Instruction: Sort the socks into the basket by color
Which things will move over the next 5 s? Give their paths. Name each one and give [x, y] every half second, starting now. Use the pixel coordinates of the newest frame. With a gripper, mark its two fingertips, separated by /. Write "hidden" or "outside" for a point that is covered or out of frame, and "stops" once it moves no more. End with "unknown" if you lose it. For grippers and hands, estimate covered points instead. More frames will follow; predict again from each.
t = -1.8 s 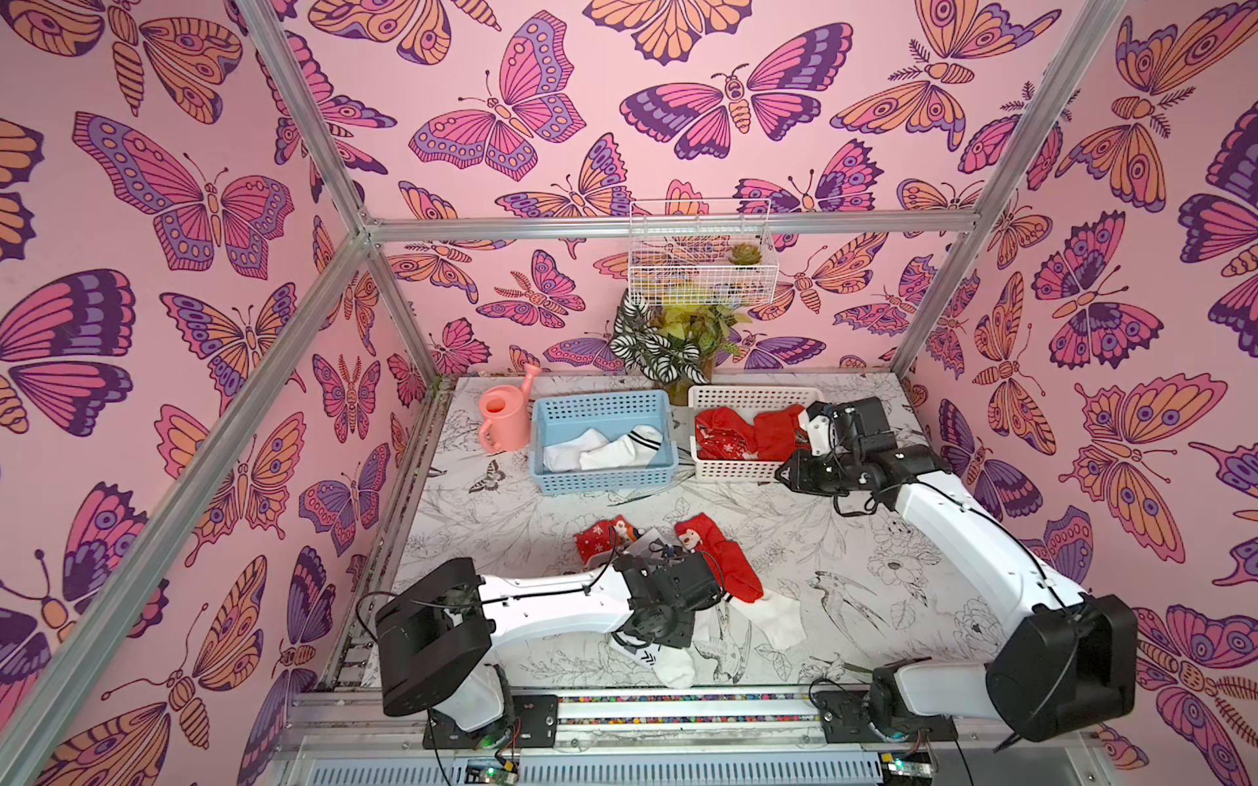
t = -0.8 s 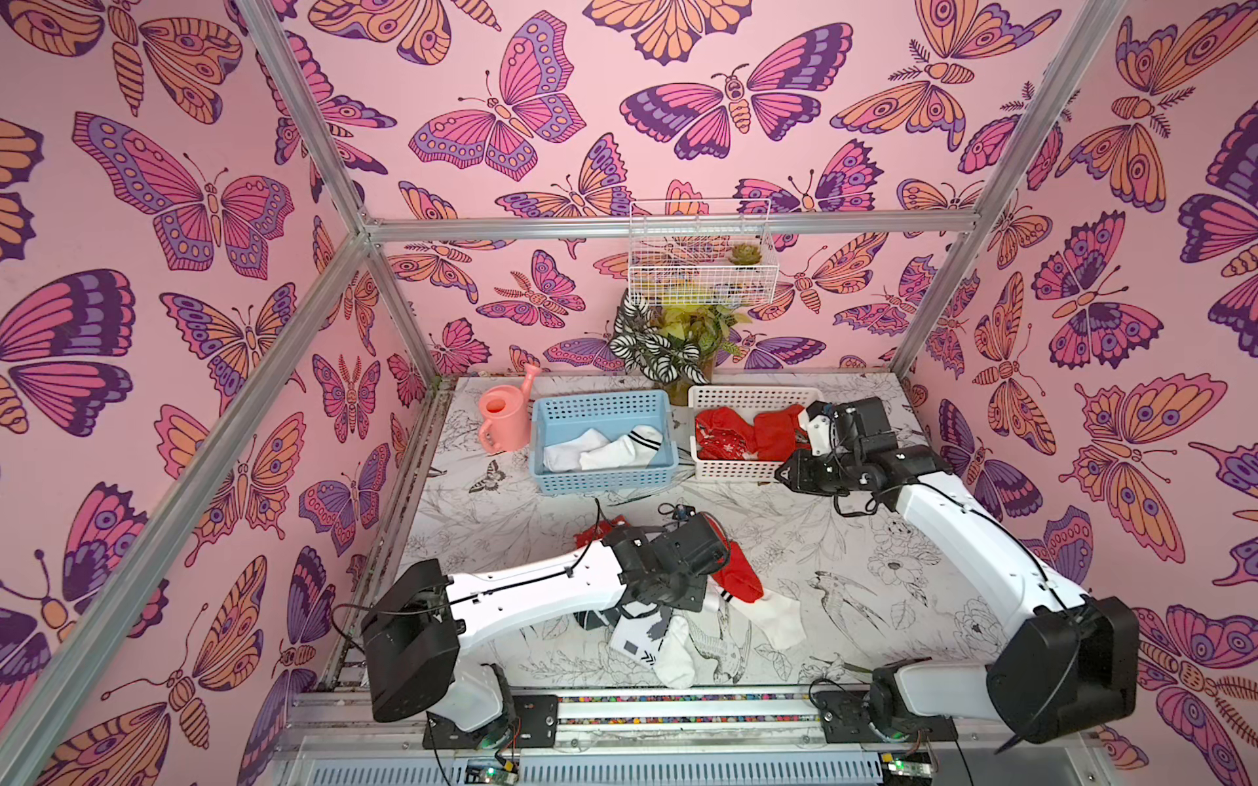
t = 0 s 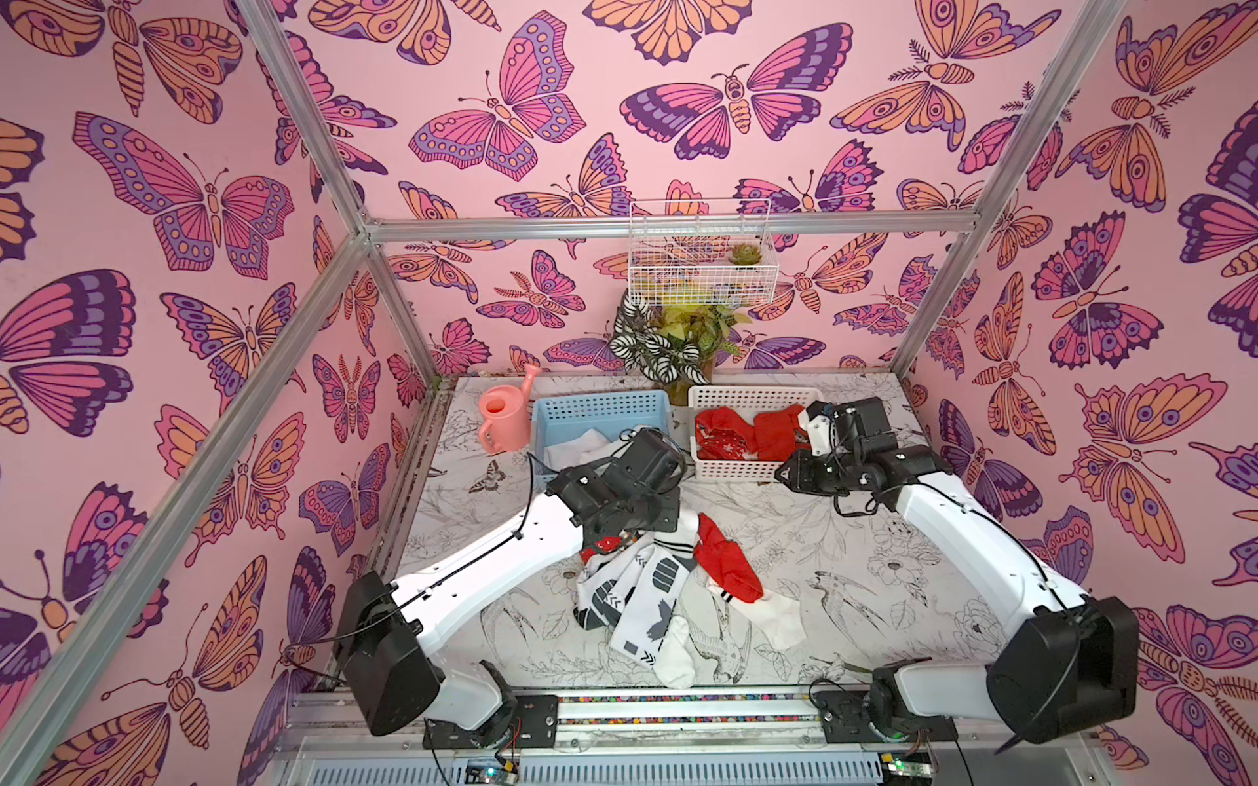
white sock with black stripes: [678, 534] [645, 454] [609, 419] [591, 415] [589, 420] [592, 436] [594, 446] [594, 448] [590, 448] hidden hidden
left gripper: [660, 517]/[668, 517] [627, 432]/[635, 432] [598, 395]/[605, 395] [581, 394]/[589, 394] [578, 401]/[586, 401] [579, 424]/[587, 424] [580, 440]/[588, 440] [581, 450]/[591, 442] [576, 460]/[588, 444] [579, 464]/[591, 445] [588, 464]/[600, 444]
right gripper: [776, 472]/[786, 487] [776, 472]/[786, 487] [774, 474]/[784, 489] [773, 476]/[782, 491] [772, 476]/[782, 491] [771, 476]/[780, 491] [771, 476]/[780, 491] [769, 476]/[779, 491] [767, 474]/[777, 490] [758, 489]/[769, 505] [744, 514]/[755, 531]

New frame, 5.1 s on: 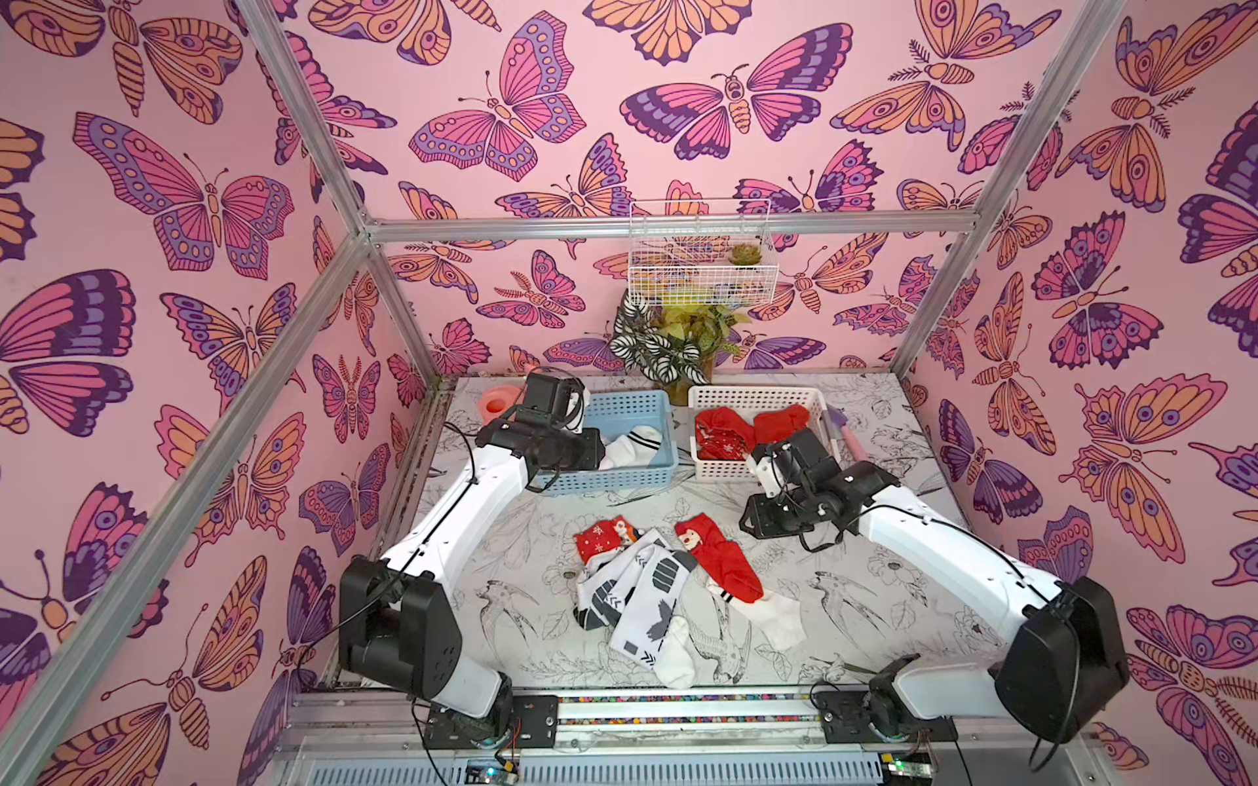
red Christmas sock: [721, 556] [721, 556] [721, 556] [721, 556] [721, 556] [721, 556] [722, 549] [727, 534] [743, 517] [751, 479] [778, 436]
right gripper: [741, 519]/[753, 536] [736, 527]/[749, 544] [731, 534]/[745, 552] [723, 541]/[739, 558] [719, 542]/[737, 558] [719, 544]/[733, 556] [724, 541]/[730, 547] [729, 527]/[735, 533] [737, 503]/[743, 509] [743, 464]/[748, 470] [765, 415]/[771, 421]

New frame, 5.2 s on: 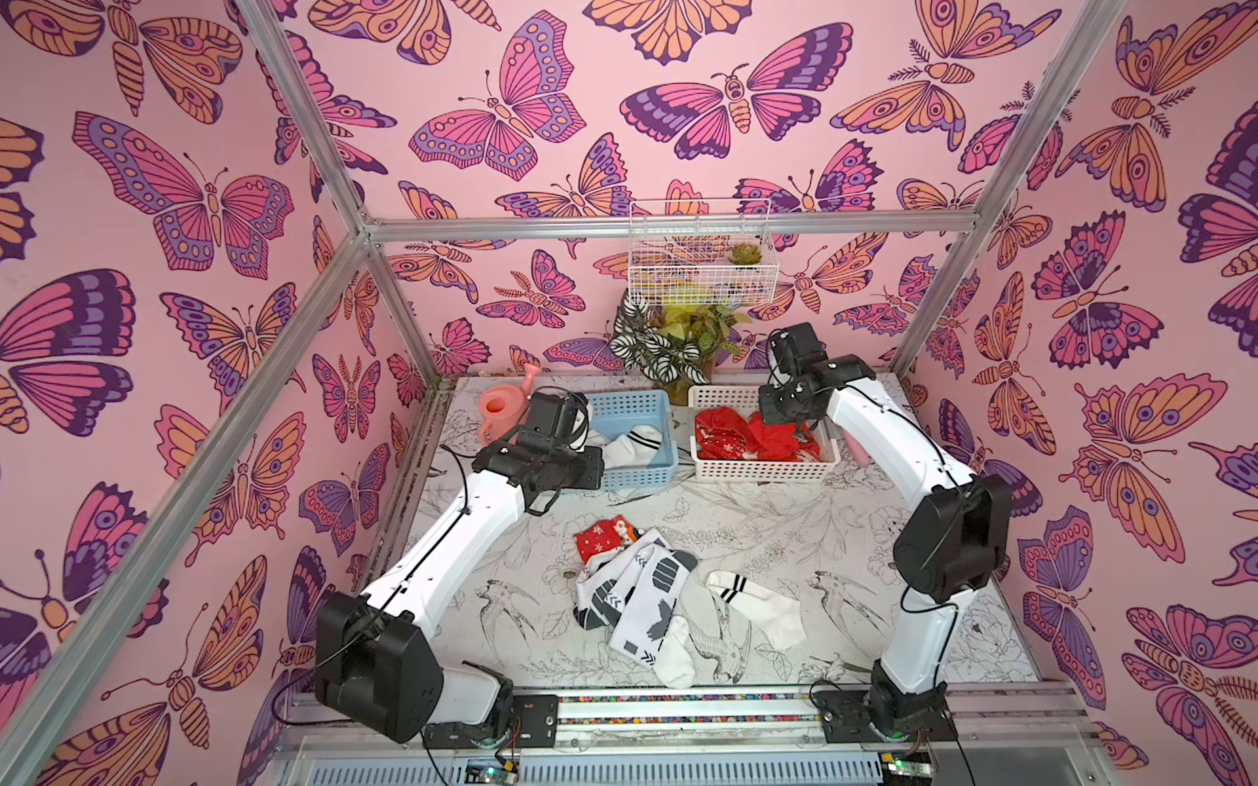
left gripper: [588, 481]/[600, 462] [588, 481]/[600, 462] [588, 481]/[600, 462] [588, 481]/[600, 462] [588, 481]/[600, 462] [588, 481]/[600, 462] [589, 481]/[601, 462] [597, 483]/[609, 464] [622, 501]/[638, 482] [673, 552]/[691, 536] [709, 586]/[729, 571]
right gripper: [769, 411]/[774, 417] [767, 405]/[773, 411] [763, 417]/[769, 422] [764, 423]/[770, 429] [761, 426]/[774, 435] [762, 423]/[778, 435] [769, 420]/[785, 433] [774, 432]/[788, 447] [778, 450]/[790, 466] [784, 460]/[795, 476] [790, 466]/[800, 482]

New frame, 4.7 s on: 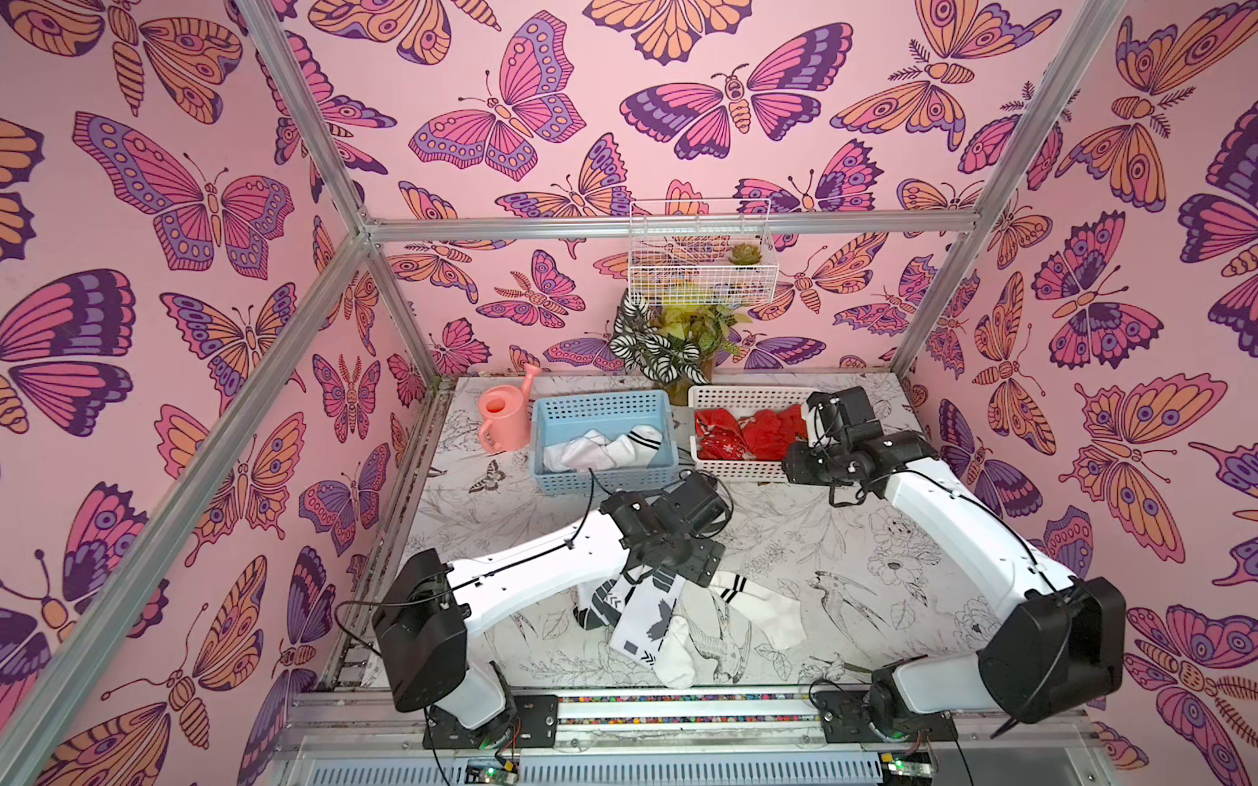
white sock with black stripes: [761, 607] [761, 607] [761, 607] [761, 607] [761, 607] [763, 607] [764, 607] [754, 599] [735, 584] [717, 570] [712, 566]
left gripper: [694, 576]/[714, 560] [719, 593]/[739, 578] [728, 597]/[747, 581] [733, 600]/[752, 584] [735, 600]/[753, 586] [736, 598]/[750, 588] [737, 596]/[746, 589] [728, 582]/[738, 575] [713, 560]/[727, 551] [698, 537]/[716, 526] [700, 547]/[720, 533]

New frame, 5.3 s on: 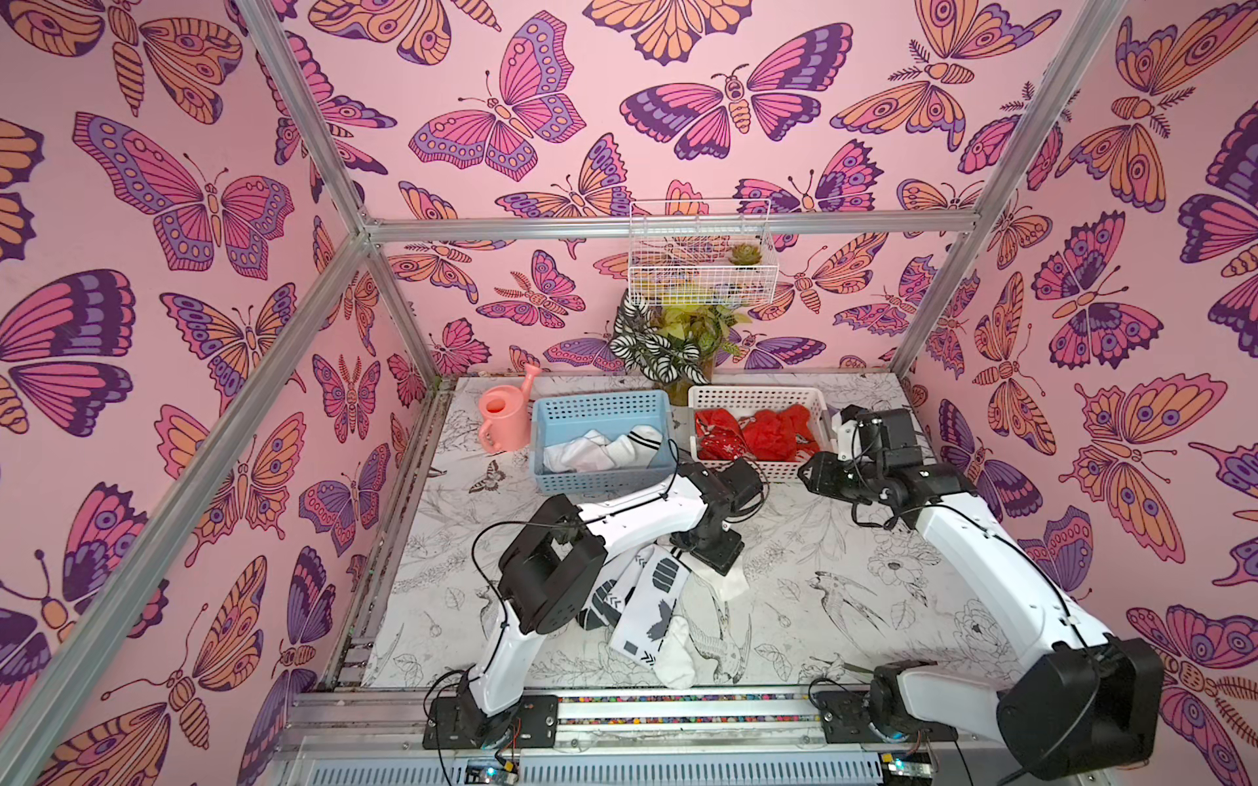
white sock with black stripes: [714, 568] [715, 566] [727, 563] [732, 561] [733, 560] [730, 555] hidden [653, 440] [635, 439] [623, 442] [619, 444]
left gripper: [708, 566]/[729, 550] [708, 570]/[729, 554] [713, 561]/[725, 553] [716, 557]/[724, 551] [717, 555]/[725, 549] [713, 546]/[721, 540] [694, 508]/[702, 504] [658, 447]/[666, 445] [638, 428]/[646, 426] [622, 427]/[630, 425] [613, 430]/[621, 428]

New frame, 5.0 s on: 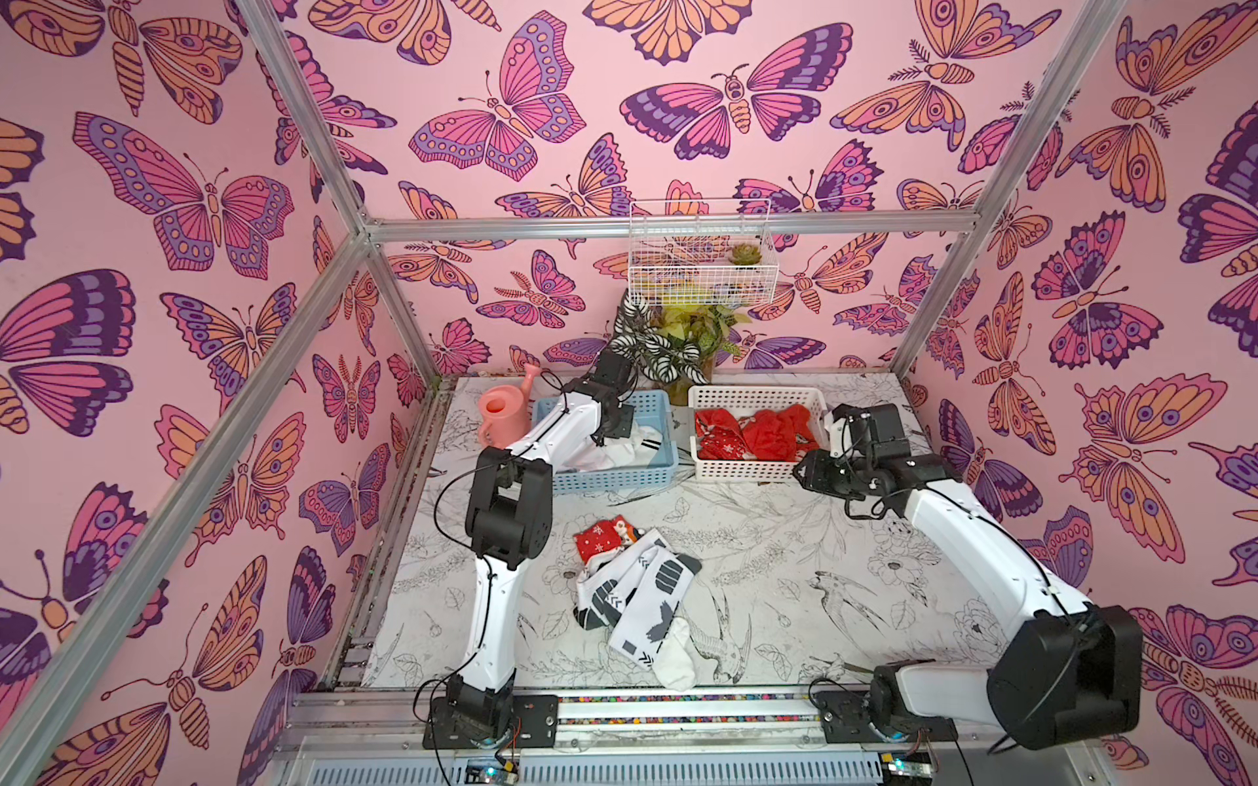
white sock with grey patches: [655, 605] [655, 605] [655, 605] [655, 605] [655, 605] [655, 605] [655, 605] [656, 606] [659, 607] [660, 599] [658, 577]
left gripper: [613, 430]/[621, 428] [602, 432]/[622, 428] [598, 439]/[619, 435] [628, 508]/[650, 501] [647, 554]/[669, 546] [650, 569]/[671, 561] [648, 573]/[668, 565] [649, 573]/[665, 566] [653, 571]/[663, 566] [652, 562]/[660, 558] [651, 544]/[658, 540]

